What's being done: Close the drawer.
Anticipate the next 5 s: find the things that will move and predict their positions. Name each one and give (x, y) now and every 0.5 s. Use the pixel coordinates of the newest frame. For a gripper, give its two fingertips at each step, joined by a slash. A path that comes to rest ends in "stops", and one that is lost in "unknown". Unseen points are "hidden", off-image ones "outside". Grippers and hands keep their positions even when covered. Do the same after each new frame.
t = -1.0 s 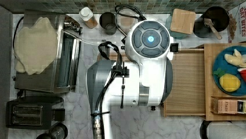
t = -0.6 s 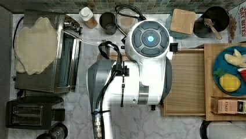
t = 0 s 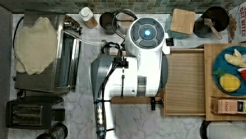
wooden drawer: (184, 82) (184, 82) (184, 82) (184, 82) (184, 82) (185, 82) (185, 82) (188, 82) (198, 82) (208, 81) (214, 81)
gripper: (137, 58)/(134, 55) (137, 60)/(134, 59) (137, 65)/(134, 64) (137, 66)/(134, 65) (143, 71)/(140, 71) (147, 73)/(144, 72) (153, 74)/(150, 74) (155, 73)/(152, 73) (157, 72)/(154, 72) (169, 72)/(166, 72) (194, 73)/(191, 73)

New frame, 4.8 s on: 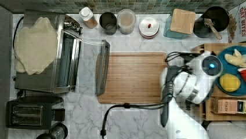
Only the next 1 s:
gripper: (187, 72)/(184, 72) (195, 73)/(192, 72) (195, 73)/(192, 72)

